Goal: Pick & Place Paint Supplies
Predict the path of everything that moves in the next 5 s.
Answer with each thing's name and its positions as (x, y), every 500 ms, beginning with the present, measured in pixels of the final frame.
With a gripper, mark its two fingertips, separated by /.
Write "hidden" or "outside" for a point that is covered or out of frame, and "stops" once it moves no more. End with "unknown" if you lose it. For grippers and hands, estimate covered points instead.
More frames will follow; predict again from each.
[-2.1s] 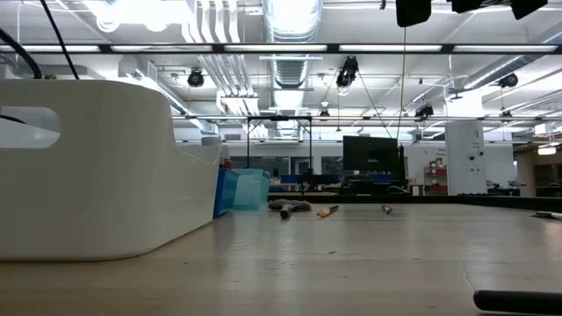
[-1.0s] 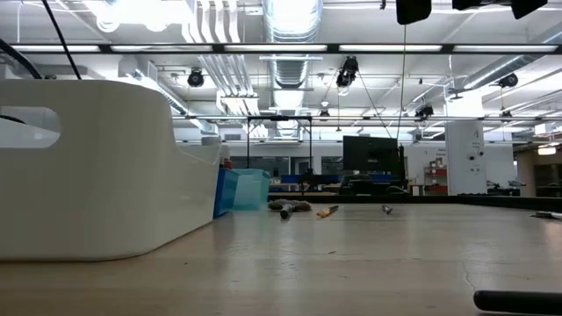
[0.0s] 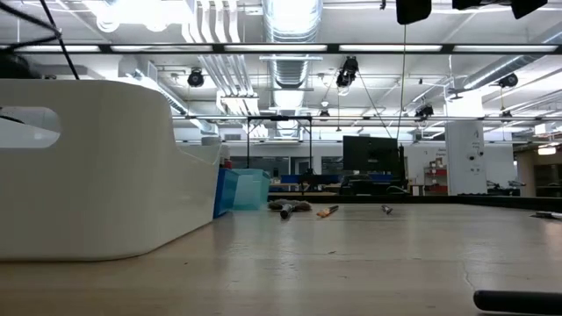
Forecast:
robot's left gripper: outside (78, 131)/(88, 127) (133, 72)/(139, 69) (131, 93)/(136, 90) (139, 71)/(145, 68) (158, 71)/(166, 69) (169, 95)/(176, 93) (182, 103)/(189, 101) (181, 119)/(187, 117) (183, 132)/(190, 131) (183, 145)/(190, 145)

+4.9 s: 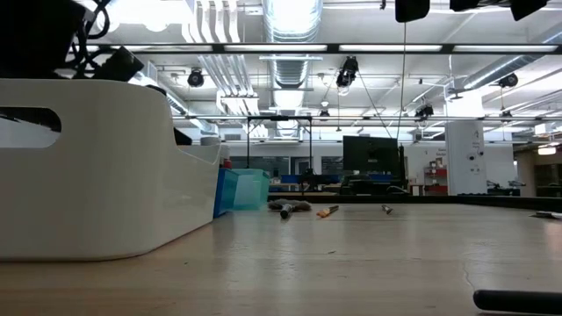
robot's left gripper: (183, 144)/(190, 143) (179, 145)/(194, 144) (180, 134)/(197, 131) (186, 88)/(199, 78) (193, 29)/(189, 5) outside outside outside outside outside/(235, 12) outside/(235, 12)
robot's right gripper: outside outside outside outside (424, 34)/(387, 51) (399, 71)/(381, 87) (373, 91)/(370, 111) (340, 131)/(345, 138) (329, 154)/(339, 157) (298, 183)/(309, 185) (289, 194)/(299, 194)

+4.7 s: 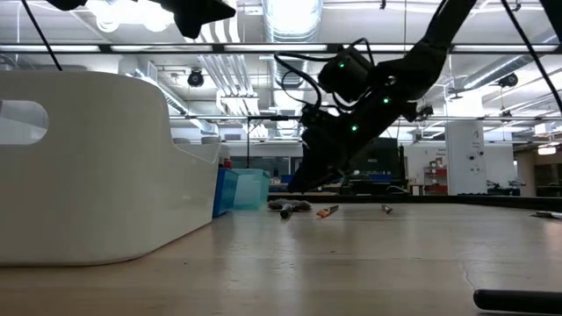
large fluffy brush: (288, 208) (282, 208) (276, 208) (272, 208) (272, 208) (272, 208) (272, 208) (273, 208) (280, 208) (292, 208) (295, 197)
brush with copper ferrule: (328, 212) (328, 212) (328, 212) (328, 212) (328, 212) (328, 212) (328, 212) (328, 212) (334, 212) (346, 212) (347, 211)
robot's right gripper: (287, 192)/(299, 192) (291, 203)/(300, 205) (287, 211)/(292, 212) (287, 205)/(287, 205) (274, 183)/(277, 186) (266, 181)/(276, 189) (274, 194)/(284, 200) (274, 212)/(285, 216) (297, 216)/(307, 209) (310, 222)/(315, 217) (318, 212)/(319, 211)

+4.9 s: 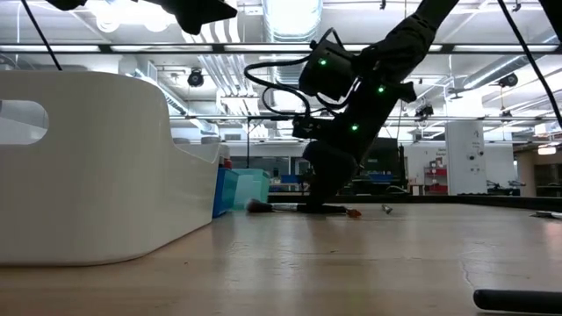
large fluffy brush: (296, 208) (292, 154) (288, 100) (284, 47) (273, 24) (239, 5) (167, 17) (92, 59) (31, 110) hidden hidden
robot's left gripper: (224, 1)/(236, 13) (229, 2)/(239, 14) outside outside outside outside outside outside outside stops
robot's right gripper: (313, 217)/(313, 216) (316, 150)/(316, 151) (320, 81)/(320, 83) (303, 62)/(302, 65) (287, 33)/(286, 35) (248, 7)/(246, 10) (171, 22)/(169, 24) (140, 100)/(138, 101) (162, 82)/(147, 89) (215, 69)/(201, 82) (336, 150)/(341, 156)

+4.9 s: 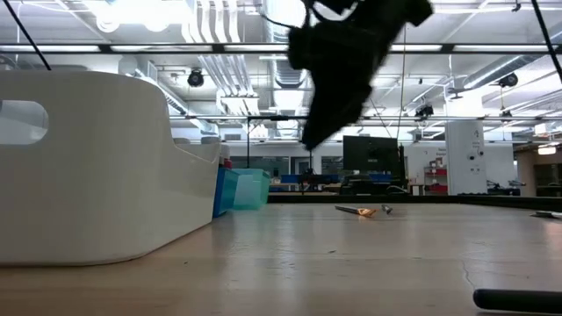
brush with silver ferrule: hidden hidden hidden hidden hidden hidden (491, 144) (279, 28) (195, 55) (151, 79) hidden
robot's right gripper: (301, 145)/(306, 151) (478, 142)/(479, 147) outside outside outside outside (487, 149)/(486, 149) (277, 7)/(277, 9) (202, 34)/(202, 37) (153, 65)/(153, 68) (150, 69)/(150, 74)

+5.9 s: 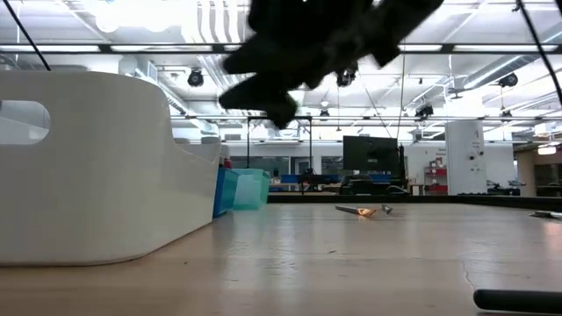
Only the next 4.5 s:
long thin black brush: (520, 302) (520, 302) (520, 302) (520, 302) (520, 302) (520, 302) (536, 297) (420, 119) (265, 45) (184, 29)
robot's right gripper: (222, 71)/(217, 102) (495, 86)/(450, 134) outside outside outside outside outside outside (313, 98)/(313, 98) (208, 52)/(208, 52)

